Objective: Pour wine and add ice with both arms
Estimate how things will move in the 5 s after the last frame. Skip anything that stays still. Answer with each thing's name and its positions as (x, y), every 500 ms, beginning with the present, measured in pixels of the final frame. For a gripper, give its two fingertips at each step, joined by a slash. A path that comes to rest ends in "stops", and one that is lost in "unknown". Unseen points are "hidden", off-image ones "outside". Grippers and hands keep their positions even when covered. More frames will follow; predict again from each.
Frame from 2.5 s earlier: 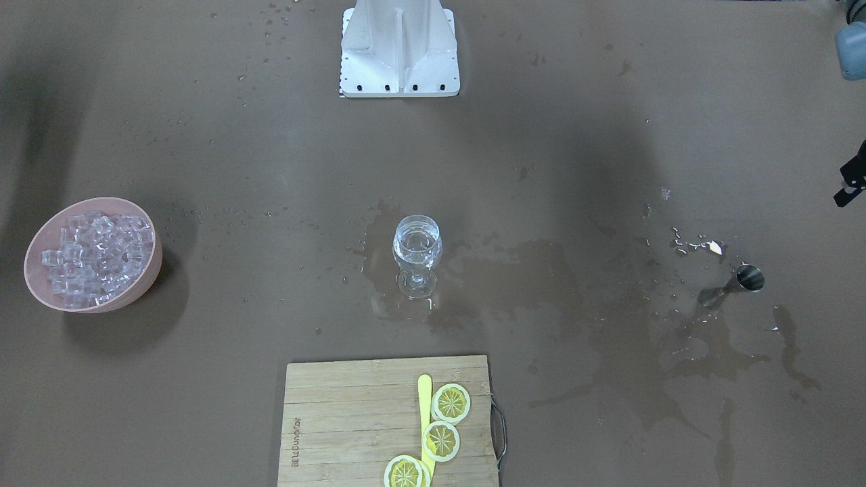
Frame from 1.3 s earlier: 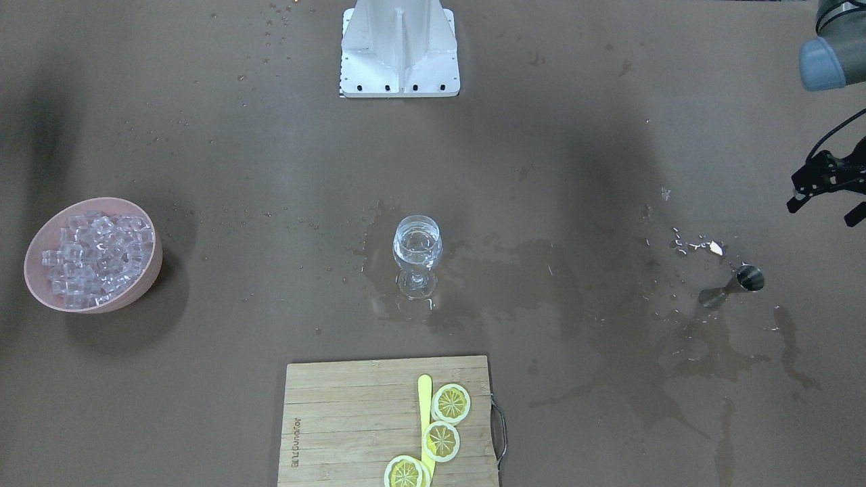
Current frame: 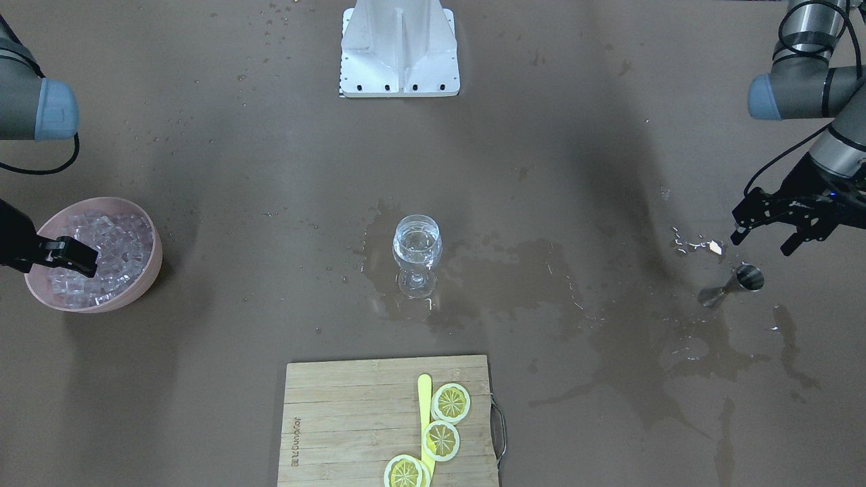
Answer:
robot's left gripper: (782, 253)/(735, 243) (774, 265)/(728, 255) (758, 272)/(714, 262) (756, 276)/(712, 266) (760, 277)/(716, 267) (745, 276)/(702, 265) (748, 277)/(705, 267) (747, 281)/(704, 271) (742, 284)/(699, 274) (740, 287)/(697, 277) (738, 290)/(697, 281)
robot's right gripper: (90, 271)/(31, 267) (104, 269)/(47, 262) (100, 271)/(53, 264) (105, 273)/(63, 266) (100, 277)/(63, 270) (88, 277)/(66, 273) (88, 278)/(66, 273) (85, 280)/(60, 275) stops

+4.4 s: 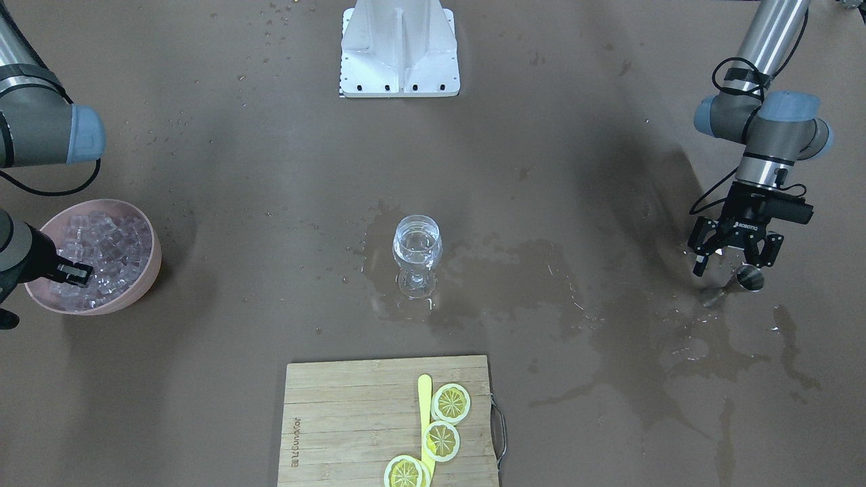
robot's left gripper: (740, 286)/(698, 277) (738, 289)/(696, 280) (738, 292)/(697, 283) (740, 295)/(697, 286) (740, 297)/(700, 288) (743, 299)/(707, 292) (739, 303)/(708, 297) (736, 305)/(709, 300) (738, 307)/(712, 302) stops
robot's right gripper: (84, 281)/(55, 274) (80, 283)/(53, 276) (85, 284)/(56, 277) (83, 284)/(55, 277) (82, 283)/(56, 277) (82, 282)/(62, 277) (74, 283)/(52, 277) (75, 282)/(51, 276) (74, 282)/(50, 276) (69, 285)/(42, 278) (67, 285)/(48, 280)

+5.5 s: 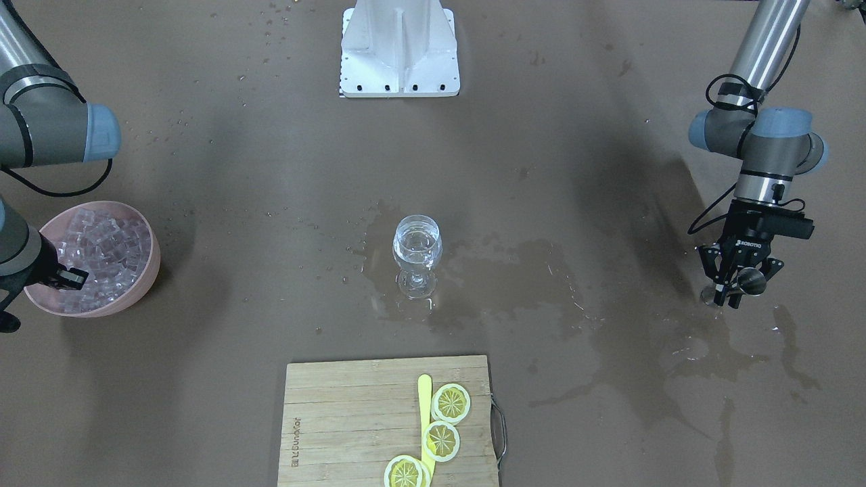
steel jigger: (732, 288) (732, 300) (731, 312) (704, 312) (645, 298) (580, 277) (533, 257) (514, 246) (498, 240) (489, 241) (481, 242)
clear ice cube: (80, 285) (91, 279) (102, 273) (107, 268) (104, 265) (103, 263) (104, 262) (104, 262) (92, 263) (62, 264) (45, 264)
robot's left gripper: (731, 308)/(719, 306) (727, 310)/(716, 308) (727, 328)/(715, 325) (713, 345)/(700, 342) (663, 330)/(649, 326) (567, 299)/(555, 294) (515, 276)/(503, 271) (501, 263)/(488, 258) (494, 267)/(481, 262) (484, 270)/(472, 265) (488, 272)/(476, 268)
robot's right gripper: (57, 282)/(56, 282) (69, 282)/(45, 275) (100, 274)/(54, 262) (101, 267)/(60, 255) (97, 263)/(64, 254) (88, 260)/(70, 255) (93, 260)/(70, 253) (90, 259)/(75, 254) (77, 263)/(61, 258) (53, 266)/(36, 261) (44, 265)/(27, 260)

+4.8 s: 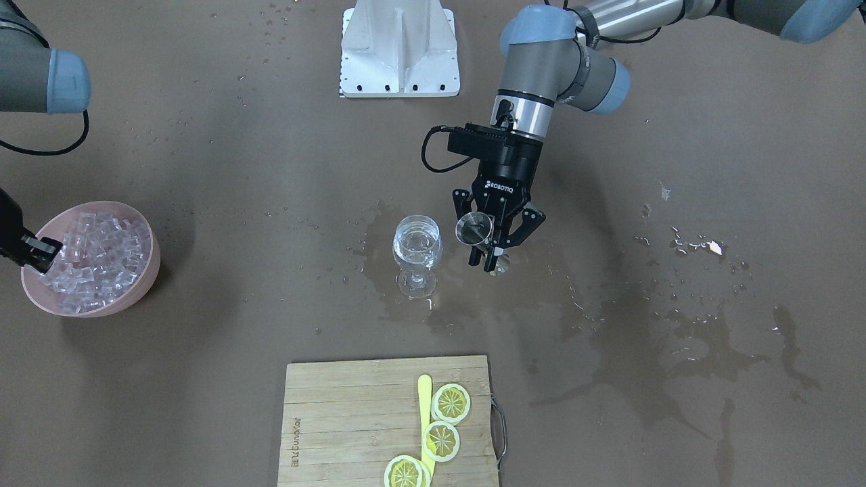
steel jigger: (483, 242) (479, 242) (475, 242) (472, 242) (472, 243) (472, 243) (472, 243) (471, 241) (468, 236) (459, 228) (451, 219)
clear ice cube: (45, 265) (46, 262) (48, 258) (48, 256) (46, 256) (43, 256) (51, 254) (77, 248) (115, 240) (171, 228) (227, 216)
robot's left gripper: (487, 271)/(474, 267) (484, 272)/(473, 268) (478, 271)/(469, 267) (478, 269)/(470, 266) (474, 265)/(467, 263) (475, 266)/(470, 264) (478, 267)/(473, 266) (477, 266)/(474, 265) (473, 263)/(471, 263) (463, 257)/(464, 257) (456, 247)/(457, 248)
robot's right gripper: (45, 266)/(28, 261) (47, 264)/(30, 259) (56, 255)/(39, 251) (57, 253)/(40, 250) (56, 252)/(39, 249) (49, 252)/(32, 249) (49, 253)/(31, 249) (75, 248)/(57, 244) (121, 236)/(102, 233) (180, 217)/(161, 214) (237, 211)/(217, 209)

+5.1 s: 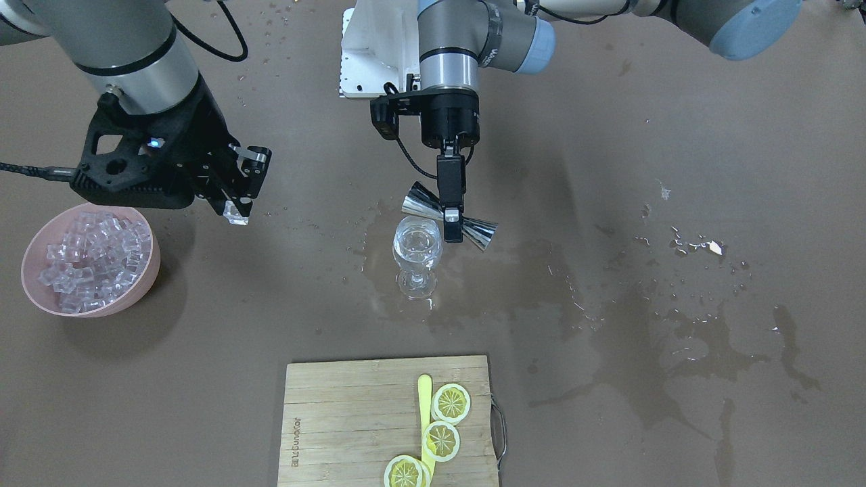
steel jigger: (449, 218) (480, 225) (512, 233) (574, 238) (635, 243) (683, 252) (717, 263) (751, 274) (764, 279) (767, 281) (770, 283)
clear ice cube: (235, 214) (275, 221) (314, 229) (355, 226) (396, 223) (417, 225) (417, 233) (418, 240) stops
robot's left gripper: (455, 243)/(455, 244) (466, 236)/(463, 236) (515, 258)/(508, 255) (573, 268)/(563, 263) (630, 271)/(616, 265) (690, 280)/(675, 274) (738, 295)/(724, 291) (754, 301)/(741, 297) (761, 302)/(748, 299) (766, 304)/(753, 301) (768, 304)/(755, 302)
robot's right gripper: (245, 212)/(225, 211) (285, 217)/(265, 216) (322, 226)/(303, 225) (377, 220)/(358, 220) (420, 214)/(403, 215) (423, 221)/(406, 222) (424, 232)/(407, 233) (424, 236)/(407, 237) (437, 232)/(398, 235) (403, 244)/(336, 248) (199, 254)/(125, 259)

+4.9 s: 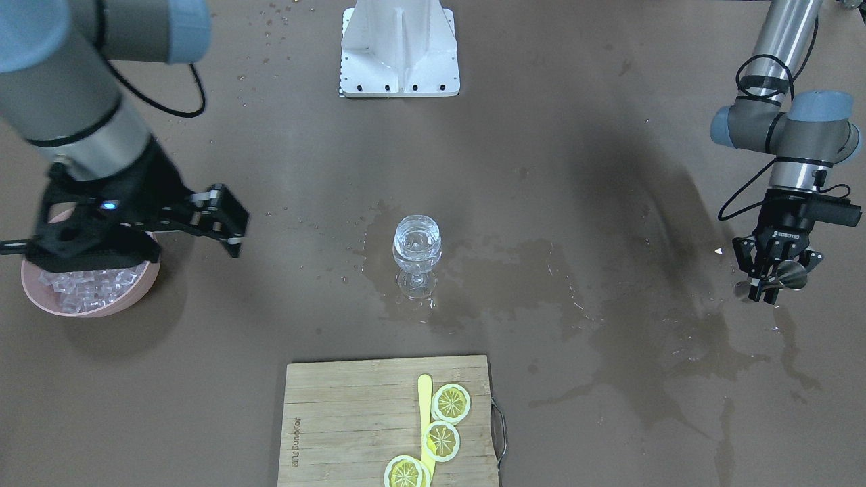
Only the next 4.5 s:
steel jigger: (770, 283) (769, 285) (768, 288) (765, 291) (761, 294) stops
robot's left gripper: (767, 304)/(755, 302) (771, 307)/(758, 305) (772, 309)/(759, 307) (774, 310)/(756, 308) (775, 311)/(754, 308) (779, 311)/(751, 307) (791, 306)/(739, 298) (797, 290)/(744, 279) outside/(840, 249) outside
robot's right gripper: (236, 254)/(162, 259) outside outside outside outside outside outside outside outside outside

